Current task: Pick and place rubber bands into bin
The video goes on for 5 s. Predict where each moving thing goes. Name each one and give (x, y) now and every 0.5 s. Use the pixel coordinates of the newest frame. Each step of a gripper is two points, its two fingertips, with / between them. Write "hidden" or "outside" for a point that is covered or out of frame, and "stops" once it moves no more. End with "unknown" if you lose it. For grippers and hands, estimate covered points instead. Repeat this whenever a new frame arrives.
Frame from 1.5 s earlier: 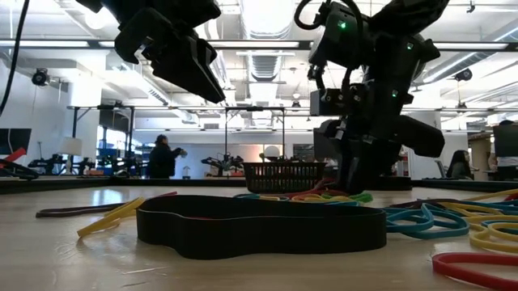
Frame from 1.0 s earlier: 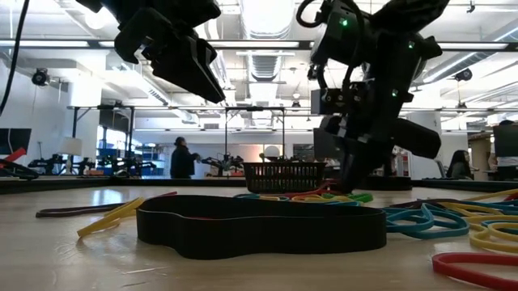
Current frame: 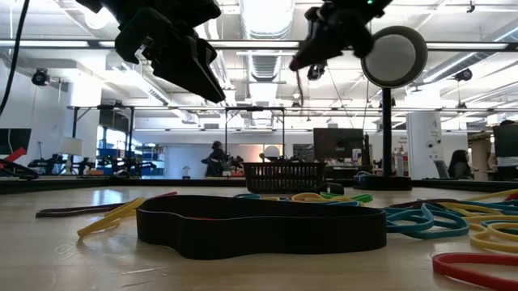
red rubber band: (299, 79) (293, 112) (287, 145) (283, 148) hidden hidden hidden hidden hidden hidden hidden
small black rubber band: (333, 189) (333, 189) (333, 189) (333, 189) (333, 189) (333, 189) (333, 189) (332, 189) (331, 189) (326, 190) (316, 189)
robot's right gripper: (289, 68)/(289, 68) (283, 98)/(283, 98) (281, 127)/(281, 127) (276, 130)/(276, 129) (283, 137)/(283, 135) (325, 149)/(317, 150) (348, 178)/(339, 174) (341, 186)/(332, 180) (341, 187)/(330, 181) (330, 199)/(319, 191) (322, 188)/(313, 182)

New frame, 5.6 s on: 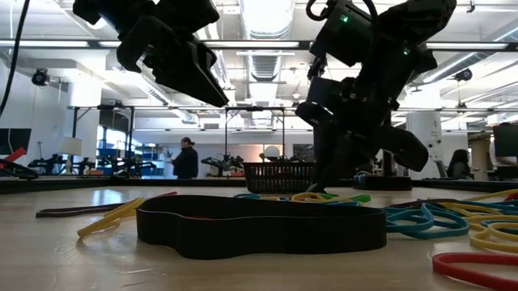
robot's right gripper: (318, 187)/(315, 185) (315, 185)/(315, 185) (323, 190)/(318, 186) (325, 191)/(315, 184) (322, 188)/(313, 180) (314, 184)/(308, 179) (315, 186)/(312, 183) (314, 207)/(310, 205) (307, 194)/(303, 191) (309, 195)/(306, 193) (300, 188)/(297, 187)

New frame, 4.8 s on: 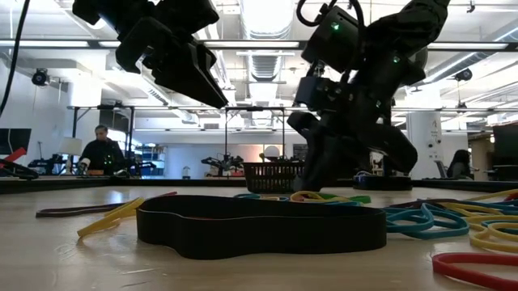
small black rubber band: (304, 187) (307, 188) (309, 189) (314, 190) (315, 191) (313, 190) (313, 190) (313, 190) (312, 190) stops
robot's right gripper: (304, 192)/(301, 190) (299, 188)/(296, 186) (314, 191)/(311, 189) (327, 193)/(317, 187) (342, 193)/(330, 189) (333, 189)/(322, 186) (331, 188)/(321, 186) (333, 192)/(325, 189) (327, 187)/(319, 185) (316, 182)/(309, 179) (322, 184)/(314, 182)

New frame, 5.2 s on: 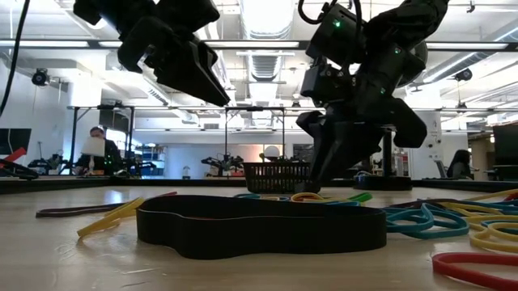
green rubber band: (346, 199) (343, 199) (334, 194) (334, 191) (346, 192) (360, 196) stops
small black rubber band: (308, 189) (310, 190) (308, 178) (314, 172) (320, 179) (325, 189) (325, 189) (325, 189) (325, 189) (325, 189) (324, 181)
robot's right gripper: (319, 182)/(311, 180) (313, 204)/(305, 202) (313, 184)/(312, 184) (315, 172)/(315, 172) (333, 199)/(333, 199) (335, 200)/(329, 198) (336, 200)/(331, 199) (337, 199)/(333, 198) (336, 194)/(332, 193) (334, 192)/(331, 192) (330, 186)/(329, 185)

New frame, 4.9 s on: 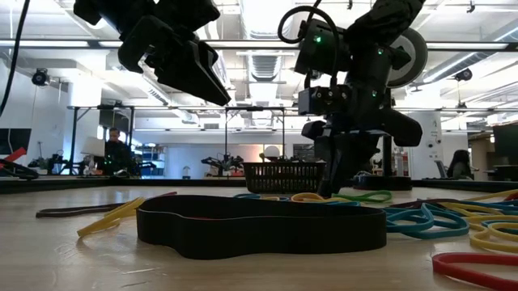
small black rubber band: (325, 189) (316, 150) (303, 151) hidden hidden hidden hidden hidden hidden hidden hidden
robot's left gripper: (228, 102)/(225, 102) (228, 102)/(224, 102) (228, 102)/(225, 102) (228, 102)/(225, 102) (227, 104)/(223, 104) (187, 151)/(181, 152) (178, 175)/(170, 178) (180, 196)/(173, 200) (179, 192)/(179, 193) (192, 179)/(192, 179) (181, 187)/(181, 187)
robot's right gripper: (332, 190)/(331, 190) (314, 147)/(314, 147) (289, 131)/(289, 131) (292, 148)/(292, 148) (298, 139)/(297, 140) (326, 109)/(319, 111) (356, 65)/(348, 69) (360, 72)/(352, 75) (364, 86)/(357, 89) stops

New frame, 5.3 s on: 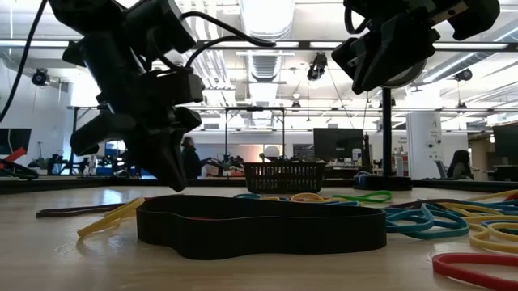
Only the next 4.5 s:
robot's left gripper: (182, 187)/(182, 187) (193, 181)/(193, 181) (216, 147)/(216, 147) (201, 110)/(202, 112) (216, 138)/(216, 145) (194, 169)/(189, 175) (186, 179)/(179, 185) (215, 159)/(209, 163) (244, 169)/(241, 175) (256, 120)/(256, 126)
robot's right gripper: (365, 89)/(357, 91) (367, 92)/(359, 95) (367, 93)/(359, 95) (371, 104)/(364, 106) (372, 109)/(365, 111) (375, 118)/(368, 120) (373, 117)/(365, 119) (370, 115)/(363, 117) (371, 116)/(364, 118) (377, 120)/(377, 118)

